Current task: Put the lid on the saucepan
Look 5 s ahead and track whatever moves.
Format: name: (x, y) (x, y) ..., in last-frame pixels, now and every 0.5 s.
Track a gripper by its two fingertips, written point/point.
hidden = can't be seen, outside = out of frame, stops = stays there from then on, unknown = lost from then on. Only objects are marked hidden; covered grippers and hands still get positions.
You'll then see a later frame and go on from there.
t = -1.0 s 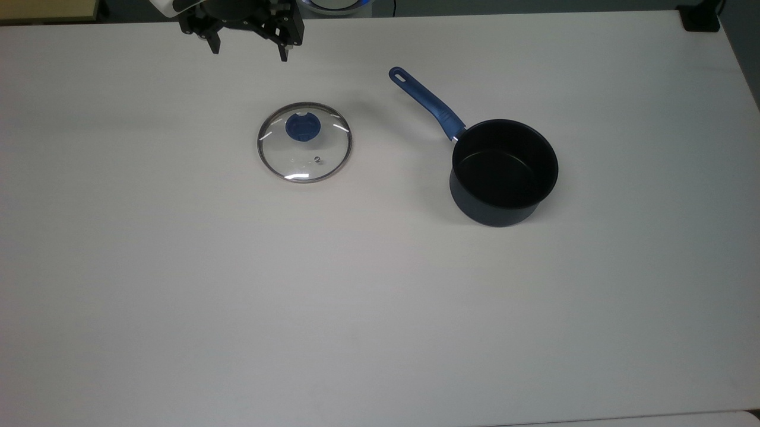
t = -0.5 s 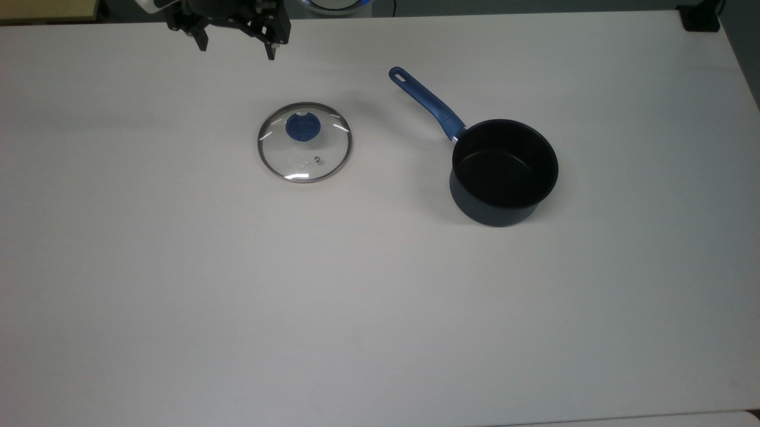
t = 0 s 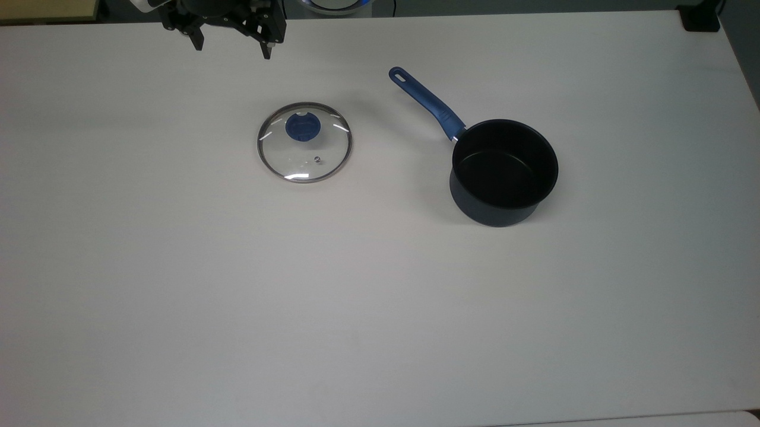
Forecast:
glass lid with blue knob: (305, 141) (305, 141) (305, 141) (305, 141) (305, 141) (305, 141) (305, 141) (305, 141) (306, 140) (296, 131) (285, 129)
robot gripper: (198, 49)/(267, 58) (191, 46)/(261, 55) (198, 52)/(267, 60) (238, 78)/(304, 81) (251, 102)/(313, 103) (268, 118)/(323, 118) (274, 125)/(326, 123) (282, 135)/(330, 133) (286, 138)/(324, 135) (276, 127)/(315, 124) (261, 124)/(306, 122)

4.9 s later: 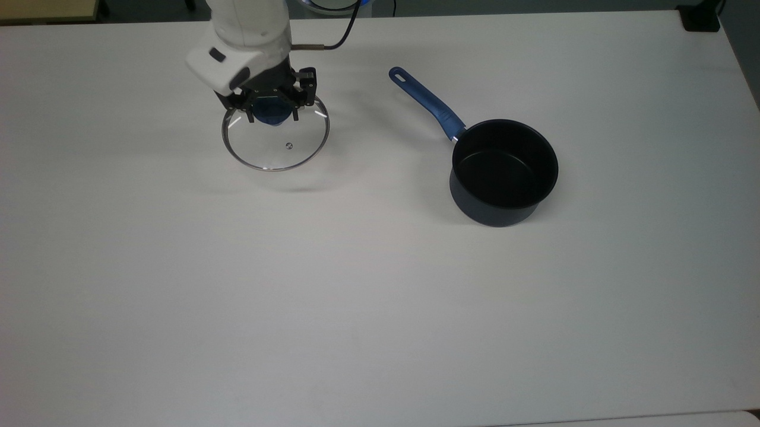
glass lid with blue knob: (275, 127) (337, 142) (413, 154) (460, 152) (493, 151) (505, 159) stops
robot gripper: (252, 122)/(296, 120) (312, 132)/(360, 136) (391, 146)/(437, 150) (439, 143)/(484, 150) (473, 142)/(516, 149) (488, 151)/(530, 158) (492, 153)/(533, 160) (488, 155)/(533, 163) (470, 149)/(533, 159) (434, 129)/(507, 138) (336, 84)/(404, 92)

